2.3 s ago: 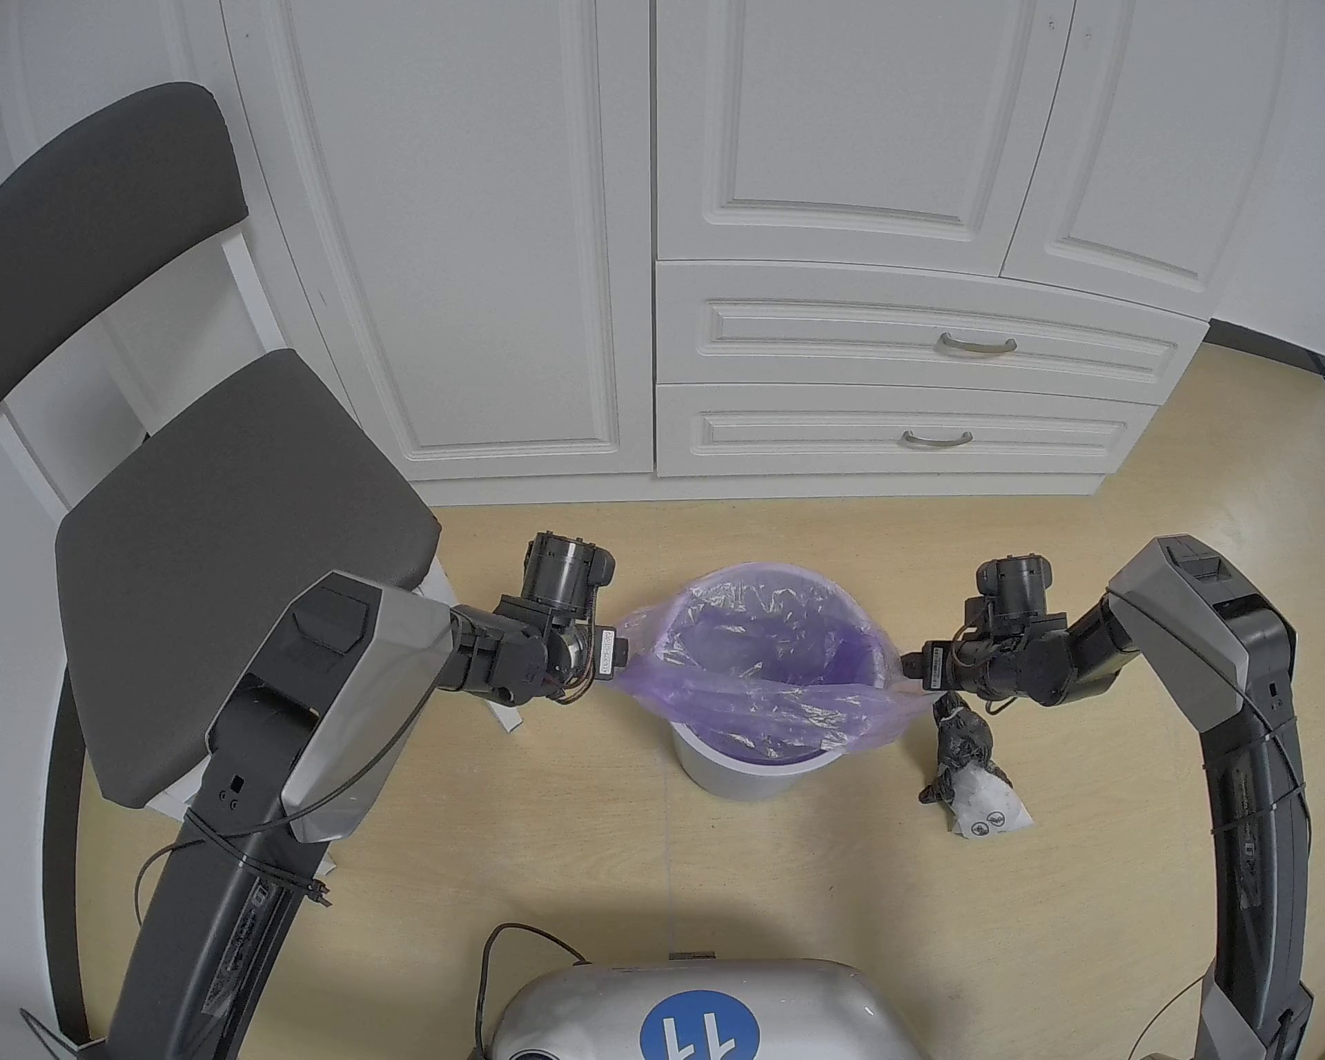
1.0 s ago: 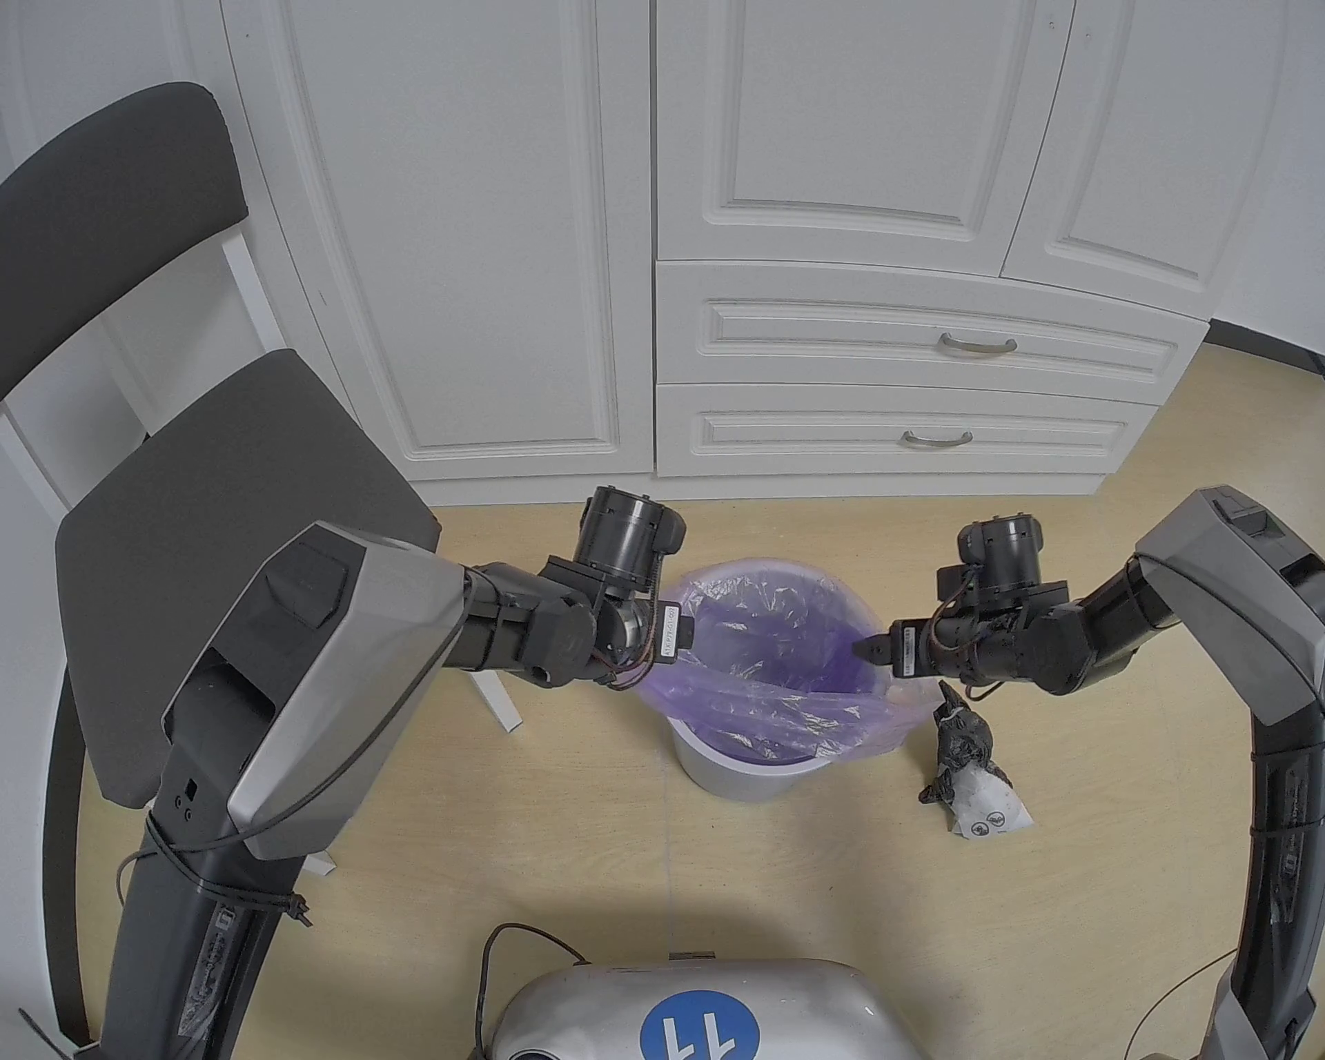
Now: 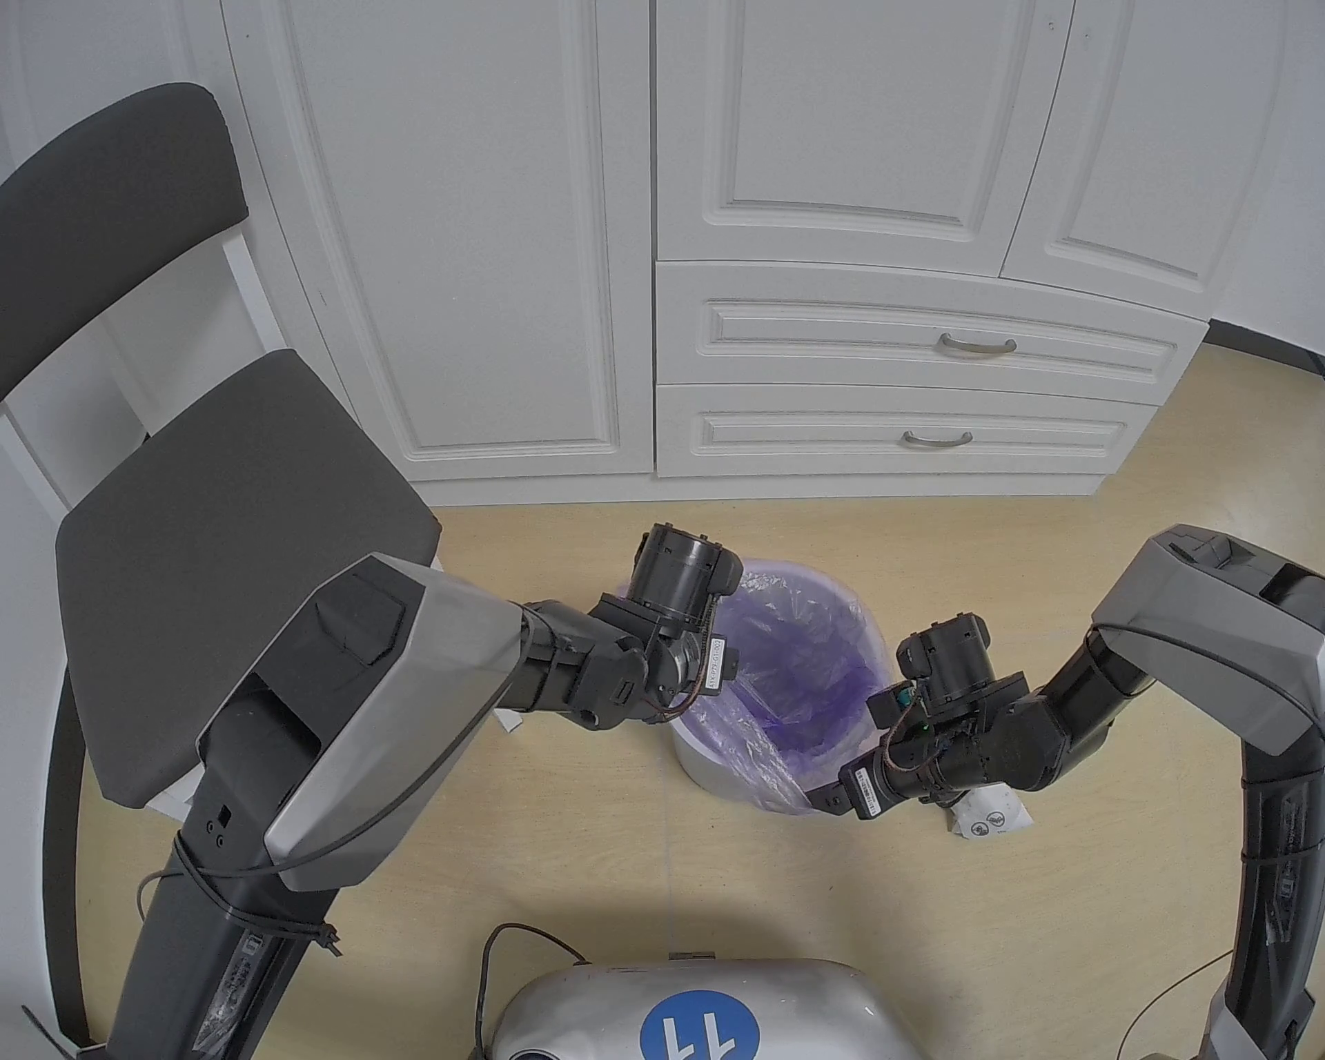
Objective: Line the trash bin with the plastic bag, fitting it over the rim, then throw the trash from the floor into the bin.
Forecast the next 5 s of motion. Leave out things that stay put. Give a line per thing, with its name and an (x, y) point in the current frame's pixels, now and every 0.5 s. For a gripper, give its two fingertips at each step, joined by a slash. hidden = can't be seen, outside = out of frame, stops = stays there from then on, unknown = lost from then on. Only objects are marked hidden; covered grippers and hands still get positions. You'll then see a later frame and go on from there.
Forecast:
purple plastic bag: (774, 685) (771, 690) (757, 687) (747, 695) (744, 691) (745, 688) (745, 694) (745, 700) (746, 712) (747, 724) (745, 737)
white round trash bin: (766, 681) (766, 683) (756, 685) (748, 700) (744, 716) stops
robot's left gripper: (620, 648)/(717, 659) (579, 683)/(675, 698) (552, 698)/(646, 706) (552, 669)/(643, 667) (565, 633)/(660, 628) (579, 631)/(676, 628) (563, 605)/(658, 598) (548, 615)/(637, 606) (551, 619)/(638, 610) (554, 624)/(639, 615) (540, 666)/(622, 660)
robot's right gripper: (809, 799)/(883, 757) (805, 814)/(877, 772) (817, 813)/(888, 776) (826, 813)/(897, 777) (839, 806)/(909, 766) (886, 758)/(954, 719) (897, 708)/(966, 679) (835, 669)/(908, 659) (874, 669)/(945, 658) (865, 697)/(934, 685) (859, 723)/(926, 711)

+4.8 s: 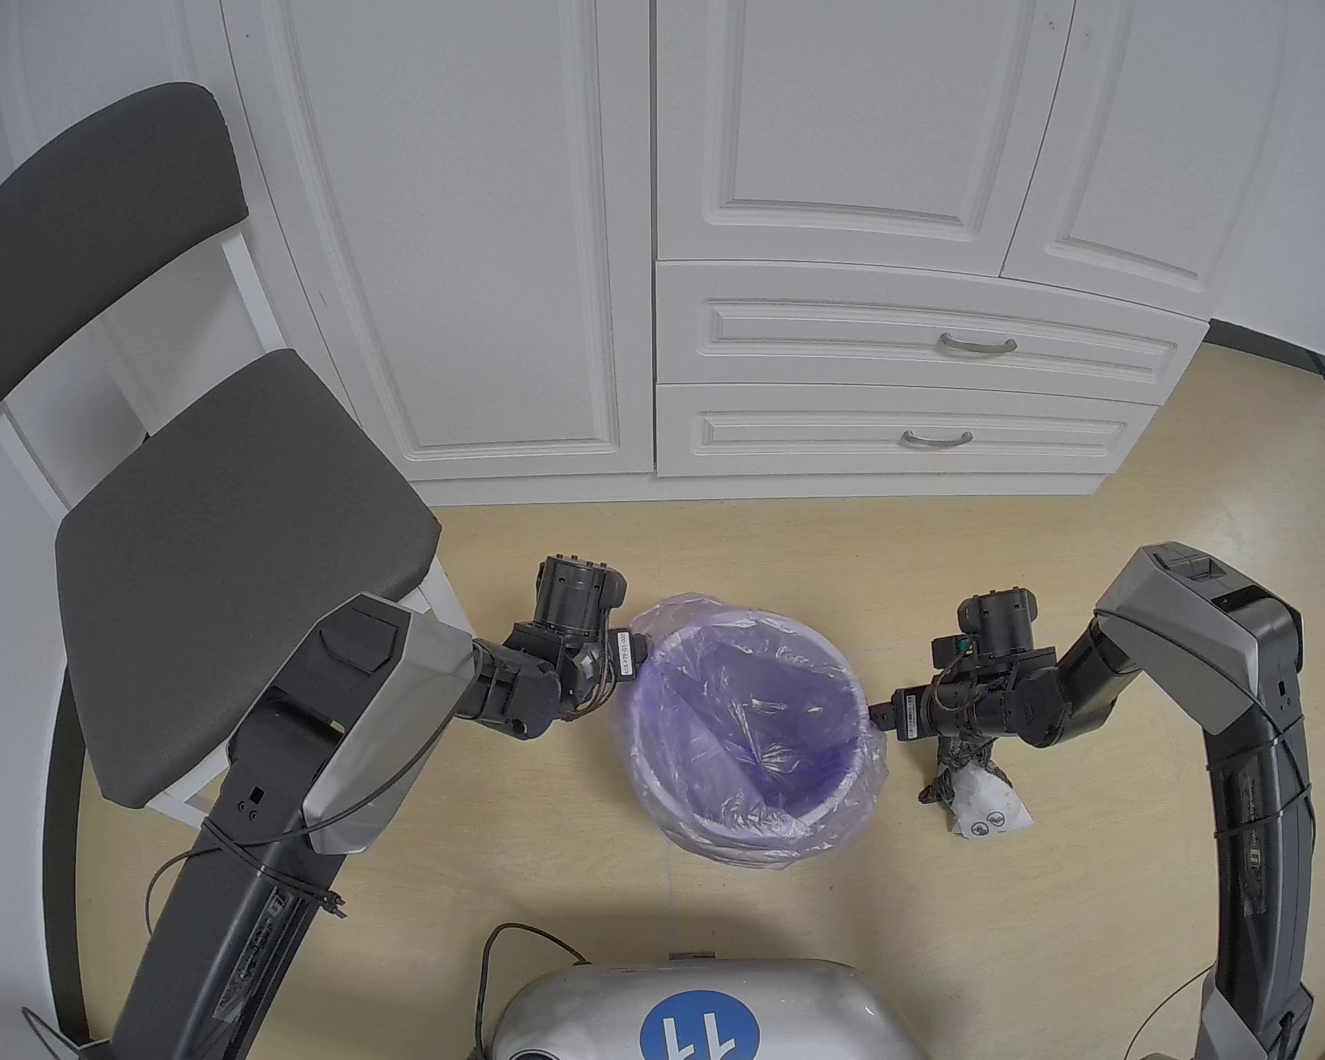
robot's left gripper: (551, 652)/(634, 645) (534, 682)/(615, 678) (535, 702)/(614, 702) (533, 710)/(612, 711) (519, 704)/(603, 707) (504, 688)/(593, 691) (511, 678)/(602, 680) (523, 670)/(617, 672) (507, 679)/(605, 680) (483, 693)/(587, 697) (486, 678)/(595, 682)
robot's right gripper: (860, 716)/(928, 704) (858, 729)/(926, 718) (860, 730)/(930, 722) (861, 730)/(931, 721) (884, 707)/(953, 699) (896, 777)/(955, 736) (878, 745)/(947, 721) (871, 731)/(940, 718) (889, 750)/(952, 730) (961, 709)/(1014, 681) (973, 643)/(1025, 614)

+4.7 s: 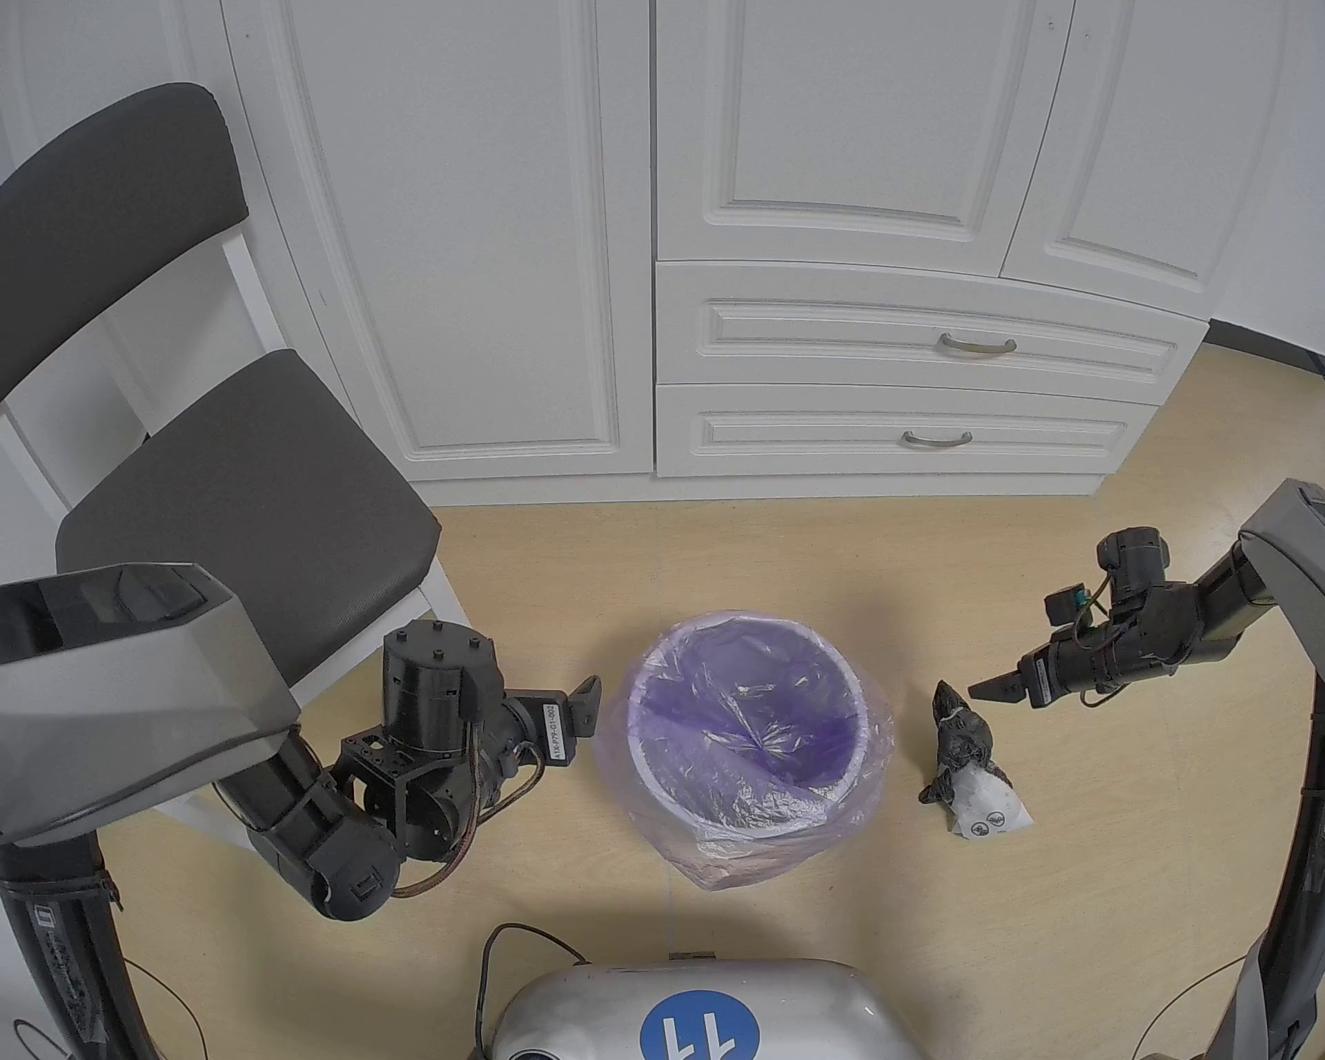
purple plastic bag: (741, 745) (741, 745) (741, 745) (738, 745) (737, 745) (737, 745) (737, 745) (736, 744) (727, 721) (728, 708) (729, 706)
white round trash bin: (743, 722) (743, 722) (743, 722) (743, 722) (743, 722) (743, 722) (743, 722) (742, 722) (728, 705) (728, 695) (729, 694)
robot's left gripper: (485, 685)/(593, 689) (480, 662)/(591, 665) (470, 643)/(583, 643) (482, 667)/(594, 669) (488, 684)/(596, 686) (490, 697)/(598, 701) (490, 690)/(600, 702) (483, 685)/(593, 699) (482, 687)/(591, 701) (474, 684)/(582, 696) (473, 684)/(581, 696)
robot's right gripper: (975, 692)/(1026, 664) (960, 632)/(1016, 622) (916, 673)/(981, 682) (869, 716)/(935, 720) (852, 689)/(916, 710) (863, 663)/(926, 694) (893, 698)/(961, 693) (884, 789)/(948, 757) (832, 673)/(901, 688) (836, 602)/(893, 640) (880, 609)/(946, 628)

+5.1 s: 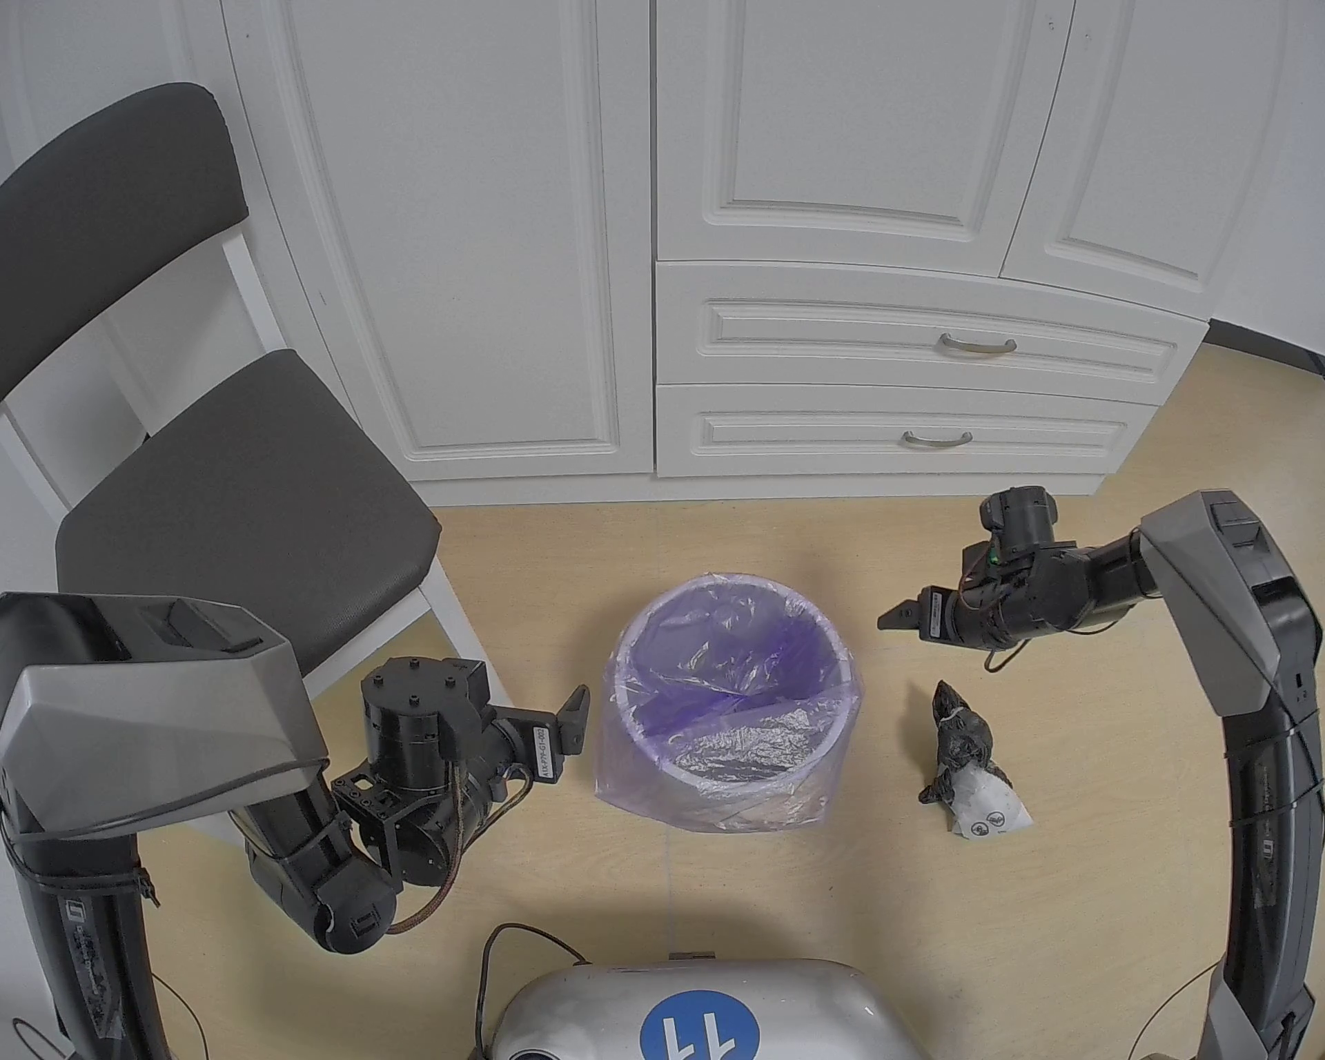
robot's right gripper: (885, 625)/(952, 637) (844, 793)/(898, 750) (806, 840)/(866, 792) (775, 821)/(828, 783) (834, 767)/(837, 765) (843, 707)/(846, 707) (835, 727)/(838, 726) (840, 743)/(843, 743) (812, 758)/(868, 750) (836, 761)/(899, 750) (854, 738)/(916, 727)

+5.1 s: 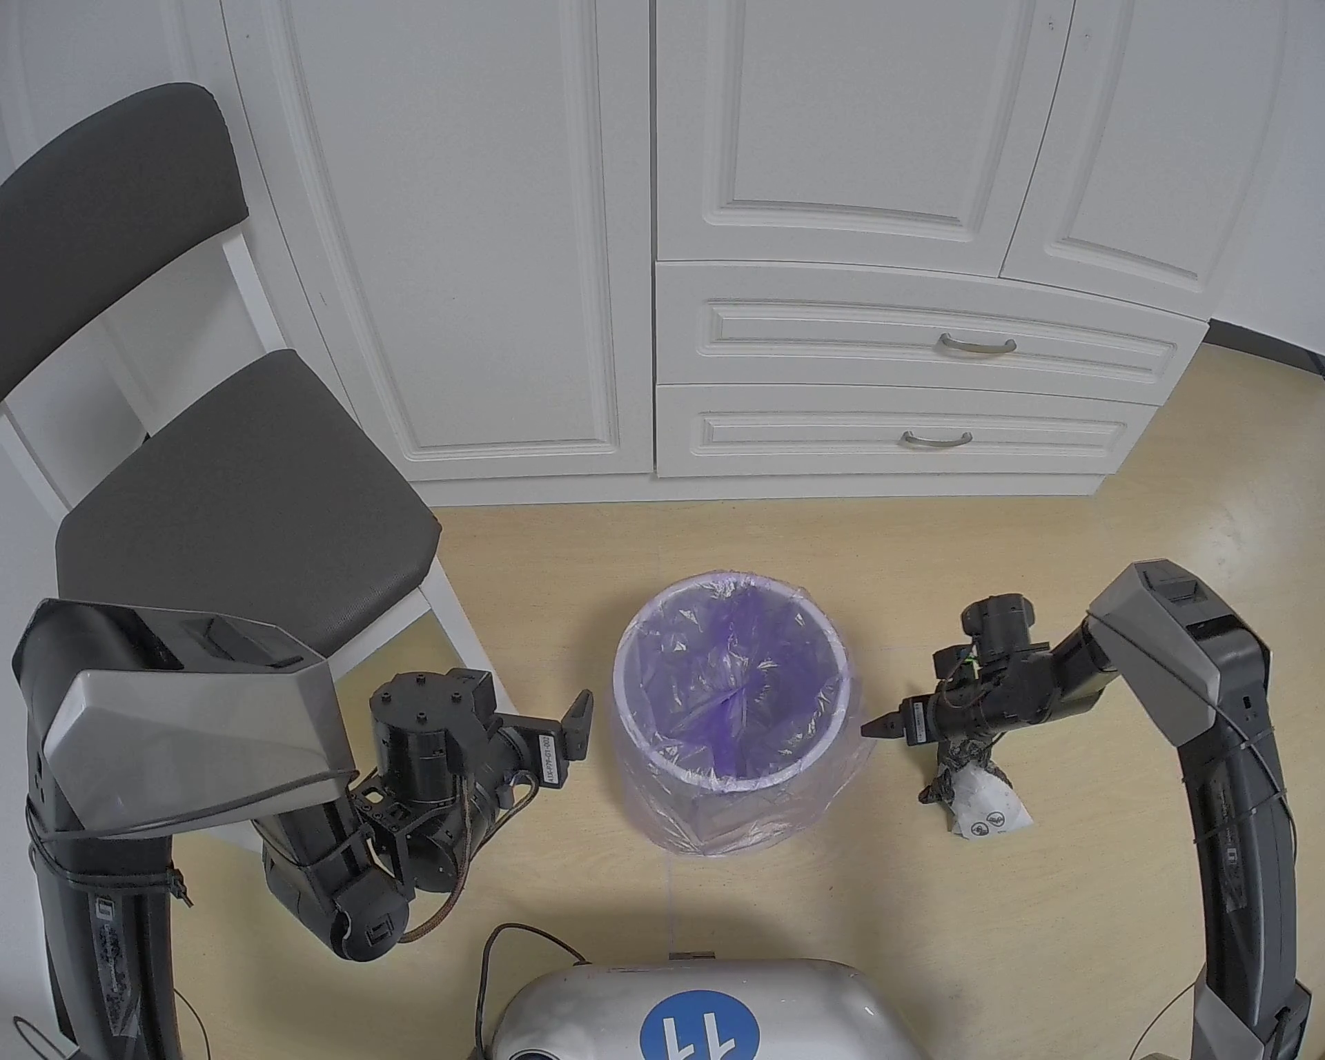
robot's left gripper: (479, 688)/(585, 701) (479, 675)/(590, 690) (459, 641)/(577, 659) (446, 633)/(566, 652) (435, 618)/(554, 639) (422, 619)/(538, 639) (427, 658)/(543, 678) (426, 625)/(544, 628) (423, 609)/(542, 609) stops
robot's right gripper: (866, 733)/(926, 724) (912, 716)/(972, 709) (949, 686)/(1024, 681) (988, 635)/(1080, 622) (1002, 621)/(1097, 589) (990, 707)/(1081, 677) (953, 655)/(1045, 647) (975, 588)/(1063, 593) (997, 607)/(1083, 601) (961, 613)/(1045, 623) (946, 665)/(1021, 676)

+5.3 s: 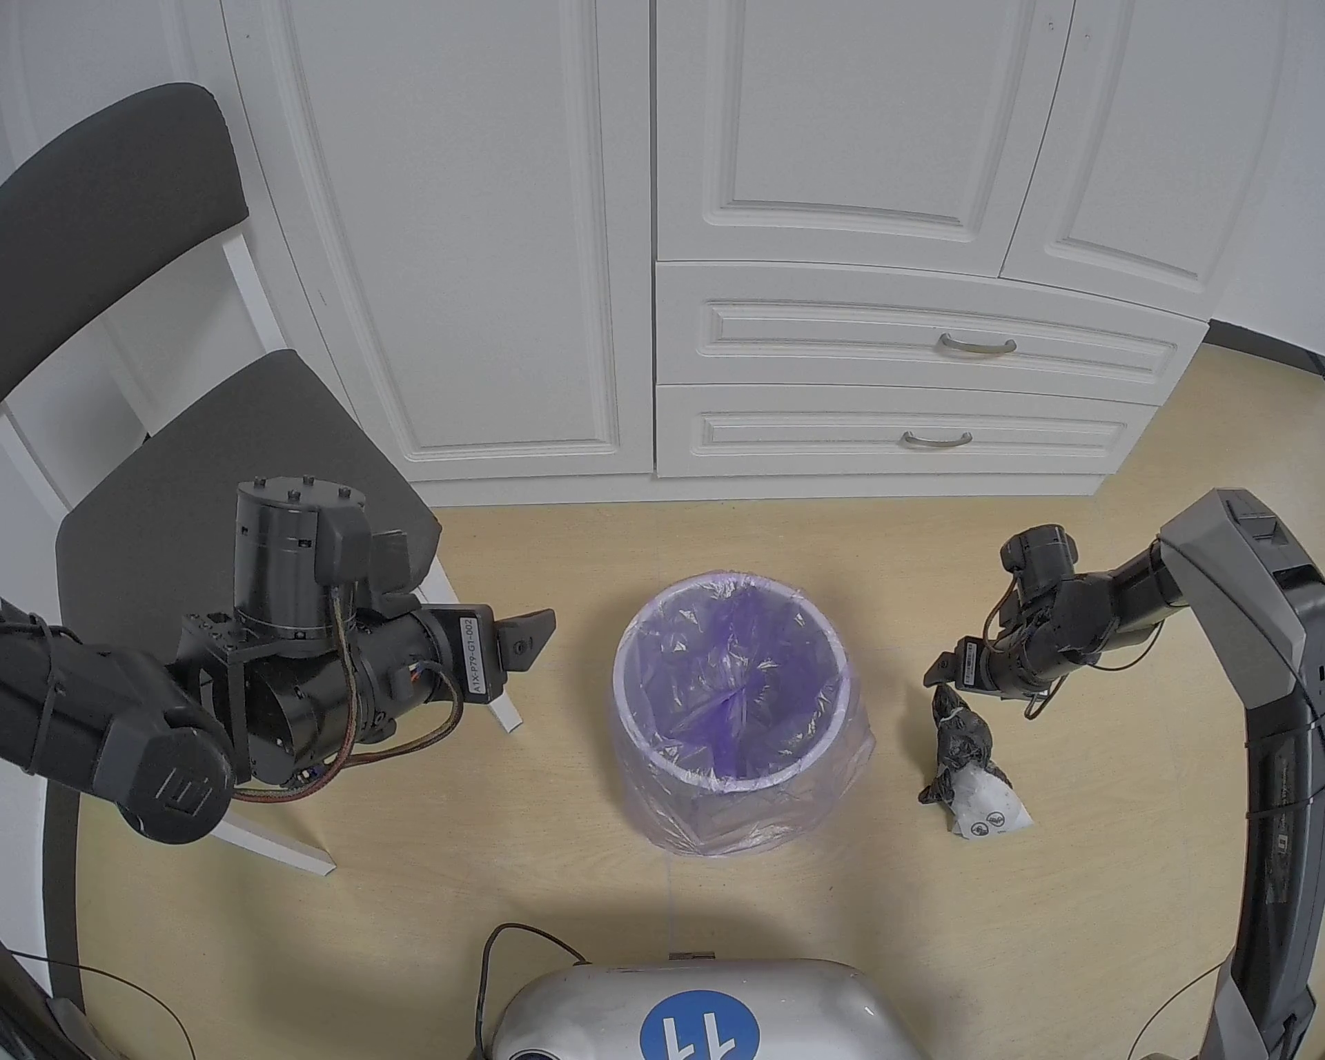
crumpled black and white wrapper: (973, 770) (973, 770) (973, 770) (973, 770) (973, 770) (973, 770) (965, 770) (957, 766) (958, 742) (959, 718) (961, 694)
robot's right gripper: (930, 683)/(1002, 694) (925, 707)/(994, 717) (936, 724)/(1004, 732) (939, 725)/(1006, 733) (934, 746)/(1000, 754) (942, 754)/(986, 759) (963, 758)/(966, 759) (964, 754)/(967, 755) (963, 741)/(967, 742) (974, 729)/(978, 730) (989, 687)/(992, 688)

